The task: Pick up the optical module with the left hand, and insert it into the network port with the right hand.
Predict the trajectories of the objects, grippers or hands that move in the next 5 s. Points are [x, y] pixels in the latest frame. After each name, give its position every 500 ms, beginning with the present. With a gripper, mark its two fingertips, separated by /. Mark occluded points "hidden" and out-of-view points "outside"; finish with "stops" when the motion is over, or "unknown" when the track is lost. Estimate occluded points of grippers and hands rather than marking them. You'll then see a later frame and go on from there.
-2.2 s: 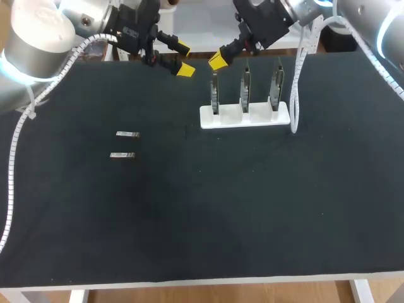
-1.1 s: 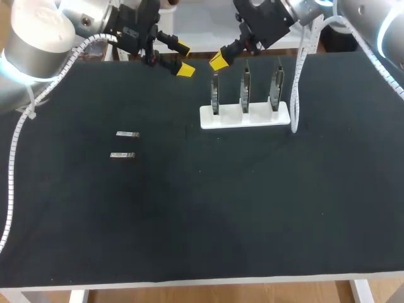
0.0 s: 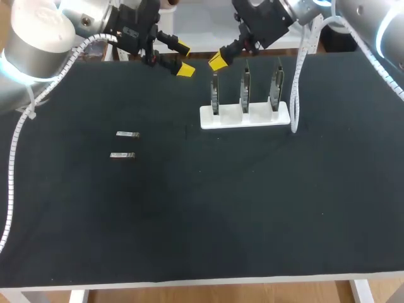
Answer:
robot's left gripper: [189, 52]/[192, 71] [189, 52]/[192, 71] [189, 52]/[192, 71] [189, 52]/[192, 71] [189, 52]/[192, 71] [189, 52]/[192, 71] [189, 52]/[192, 71] [189, 52]/[192, 71] [189, 52]/[192, 71] [189, 52]/[192, 71] [168, 50]/[166, 72]
robot's right gripper: [212, 67]/[212, 67] [214, 65]/[214, 65] [215, 63]/[215, 63] [216, 52]/[216, 52] [238, 47]/[238, 47] [257, 48]/[257, 47] [266, 49]/[265, 49] [271, 51]/[271, 51] [271, 49]/[271, 49] [273, 54]/[268, 44] [274, 57]/[267, 42]

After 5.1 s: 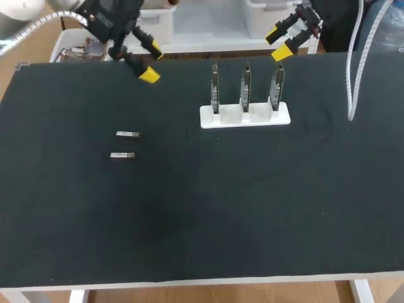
robot's left gripper: [161, 56]/[157, 77] [142, 89]/[137, 108] [138, 98]/[132, 120] [135, 100]/[130, 122] [138, 100]/[131, 123] [136, 110]/[127, 133] [130, 116]/[122, 140] [131, 115]/[123, 140] [121, 115]/[115, 139] [125, 115]/[119, 139] [129, 115]/[122, 138]

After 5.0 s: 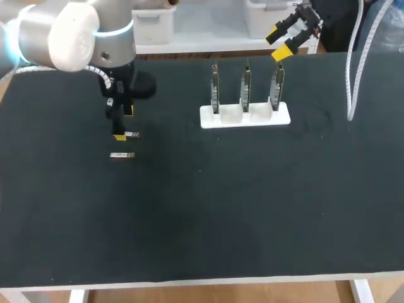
small silver optical module: [128, 134] [128, 134] [128, 134] [128, 134] [128, 134] [128, 134] [128, 134] [128, 134] [126, 130] [125, 126] [124, 121]
robot's left gripper: [129, 115]/[122, 138] [129, 117]/[122, 140] [129, 119]/[123, 142] [130, 120]/[122, 142] [129, 122]/[122, 145] [125, 123]/[119, 148] [126, 123]/[120, 147] [127, 123]/[121, 145] [125, 131]/[123, 136] [127, 133]/[126, 136] [117, 116]/[115, 119]

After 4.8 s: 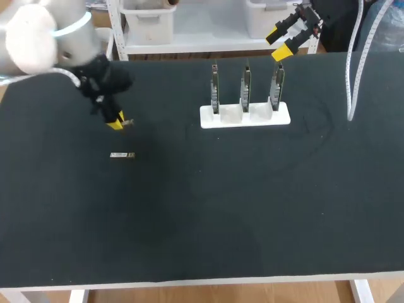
small silver optical module: [124, 124] [123, 118] [123, 112] [127, 99] [132, 84] [136, 76] [139, 66] [148, 49] [152, 45] [155, 43] [166, 35]
robot's left gripper: [121, 124]/[119, 127] [114, 112]/[112, 115] [117, 112]/[115, 115] [123, 107]/[121, 110] [133, 80]/[131, 83] [137, 79]/[135, 82] [137, 72]/[135, 76] [149, 50]/[148, 54] [156, 51]/[155, 55] [155, 51]/[153, 55] [171, 35]/[170, 39]

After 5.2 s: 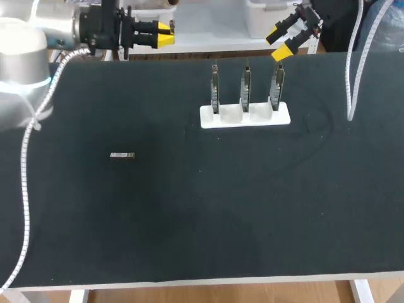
small silver optical module: [172, 30] [191, 32] [199, 32] [207, 33] [215, 34] [224, 38] [233, 42] [240, 44] [244, 42] [248, 42] [251, 44]
robot's left gripper: [173, 34]/[173, 38] [192, 36]/[192, 40] [199, 39]/[199, 42] [212, 38]/[211, 42] [213, 37]/[212, 41] [224, 40]/[224, 44] [234, 46]/[234, 50] [241, 49]/[241, 52] [246, 48]/[246, 51] [249, 46]/[249, 50] [252, 49]/[252, 52]

